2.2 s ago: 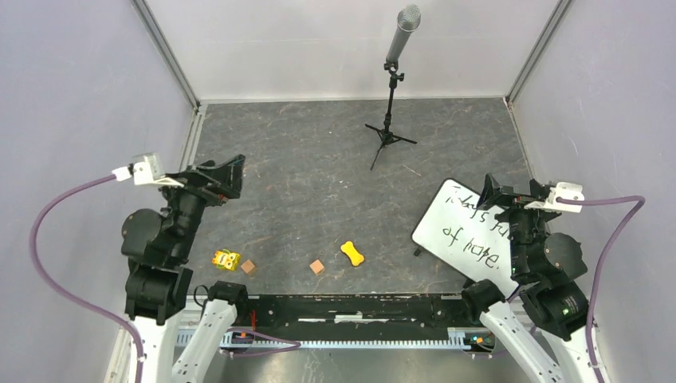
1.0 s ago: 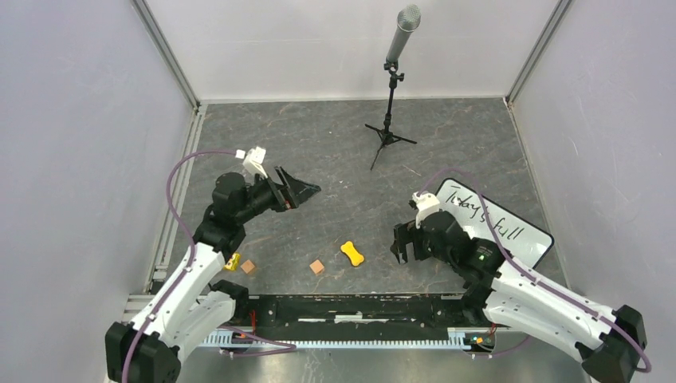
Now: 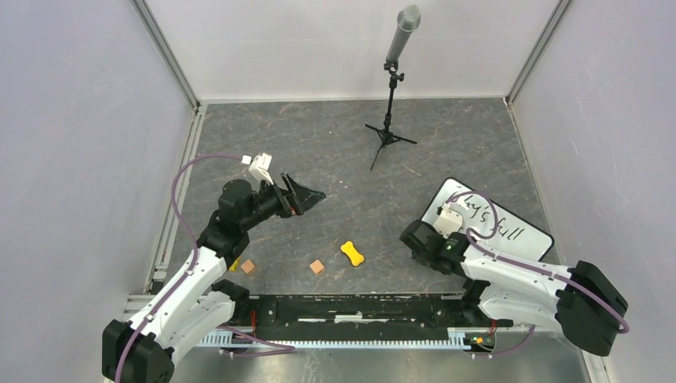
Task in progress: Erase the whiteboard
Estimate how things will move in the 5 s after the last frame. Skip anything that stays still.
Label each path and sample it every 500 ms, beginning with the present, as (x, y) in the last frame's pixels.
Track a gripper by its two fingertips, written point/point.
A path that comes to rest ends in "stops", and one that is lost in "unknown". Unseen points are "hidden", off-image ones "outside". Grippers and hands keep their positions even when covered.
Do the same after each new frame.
black-framed whiteboard: (483, 238) (469, 220) (454, 207) (441, 203) stops
robot's left gripper: (307, 196)/(323, 194) (306, 196)/(322, 194) (304, 196)/(321, 194) (305, 197)/(322, 194) (303, 198)/(321, 195) (299, 203)/(317, 199) (299, 204)/(317, 201) (299, 205)/(317, 201) (301, 205)/(319, 201) (305, 159)/(324, 152) (311, 161)/(330, 159)
robot's right gripper: (415, 251)/(427, 256) (415, 248)/(421, 250) (411, 244)/(414, 245) (396, 238)/(404, 239) (383, 249)/(405, 240) (363, 265)/(377, 246) (347, 259)/(358, 245) (345, 257)/(355, 246) (348, 250)/(352, 245) (401, 200)/(407, 198) (437, 191)/(443, 191)

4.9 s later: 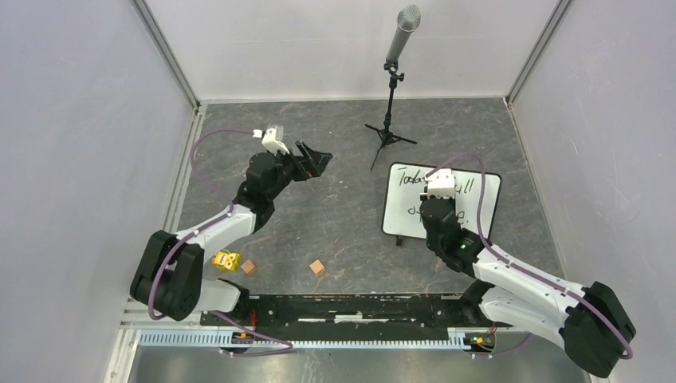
robot's left gripper: (310, 158)/(329, 154) (325, 169)/(343, 169) (332, 169)/(350, 170) (332, 169)/(350, 171) (333, 170)/(351, 172) (333, 170)/(351, 172) (333, 170)/(351, 172) (333, 170)/(351, 172) (333, 170)/(351, 172) (333, 170)/(351, 172) (342, 169)/(358, 172)
robot's right gripper: (437, 194)/(443, 193) (419, 185)/(425, 184) (403, 180)/(409, 178) (434, 178)/(440, 178) (430, 175)/(436, 174) (401, 173)/(407, 172) (430, 173)/(437, 172) (438, 170)/(444, 170) (406, 169)/(411, 168) (413, 168)/(418, 166) (443, 171)/(448, 171)

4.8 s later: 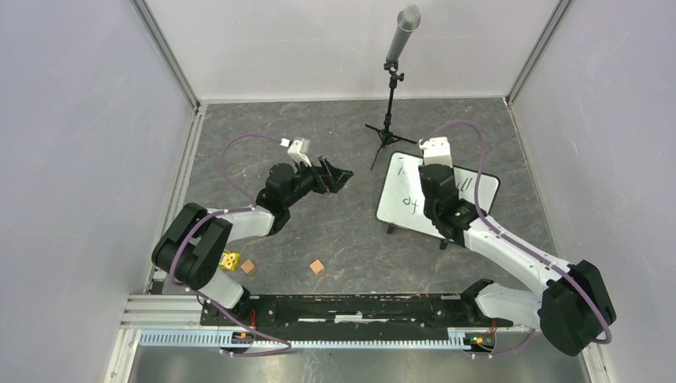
robot's left gripper: (333, 170)/(351, 172) (380, 179)/(391, 185) (385, 183)/(391, 186) stops
robot's right gripper: (440, 170)/(445, 170) (437, 171)/(441, 171) (425, 171)/(429, 171) (392, 171)/(394, 170) (402, 162)/(423, 156) (409, 174)/(429, 166) (412, 171)/(423, 167) (390, 169)/(397, 166) (411, 161)/(419, 159) (408, 155)/(416, 154) (394, 150)/(401, 148)

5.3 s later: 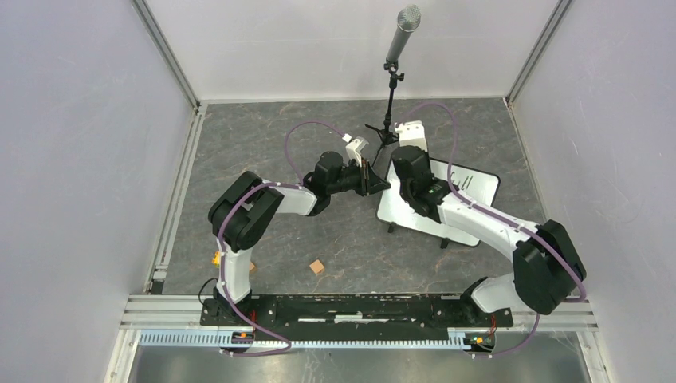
black-framed whiteboard: (437, 198) (437, 198) (437, 198) (437, 193) (437, 190) (436, 187) stops
robot's right gripper: (417, 157)/(424, 157) (389, 155)/(396, 153) (433, 165)/(441, 165) (473, 177)/(481, 178) (421, 179)/(428, 178) (472, 195)/(479, 197) (413, 196)/(420, 196) (448, 190)/(455, 191) (428, 191)/(435, 191) (396, 187)/(402, 186) (432, 192)/(439, 192)

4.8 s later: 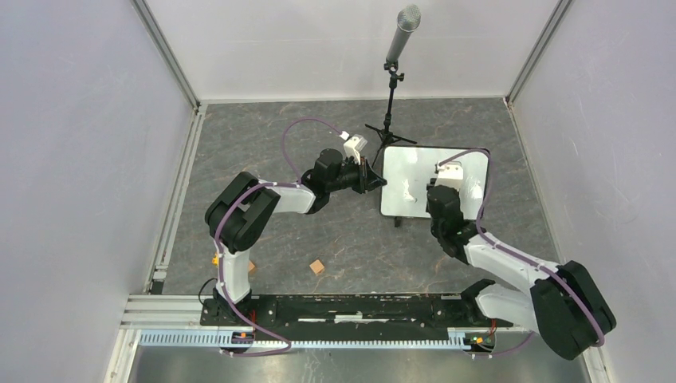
yellow bone-shaped eraser: hidden hidden hidden hidden hidden hidden (468, 156) (450, 150) hidden hidden hidden
robot's right gripper: (436, 190)/(443, 191) (394, 194)/(401, 192) (424, 193)/(430, 192) (464, 185)/(471, 187) (417, 171)/(424, 170) (439, 155)/(446, 156) (466, 158)/(473, 159) (453, 151)/(460, 152) (439, 155)/(446, 155) (388, 185)/(394, 182) (411, 200)/(417, 198)

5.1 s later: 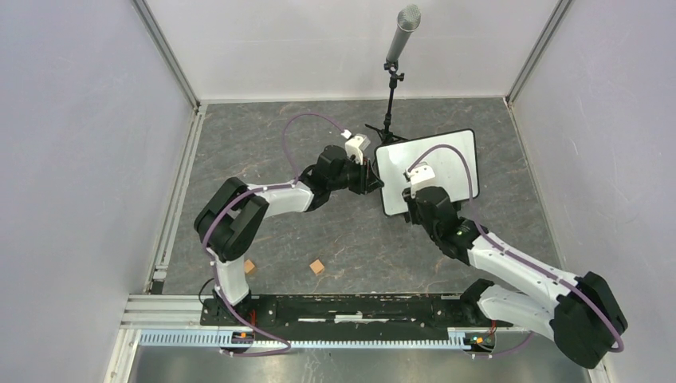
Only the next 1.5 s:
robot's left gripper: (377, 181)/(382, 183) (330, 183)/(353, 190) (283, 185)/(307, 191) (247, 159)/(267, 175)
robot's right gripper: (410, 202)/(416, 200) (379, 268)/(383, 263) (364, 278)/(382, 251) (416, 180)/(453, 156)

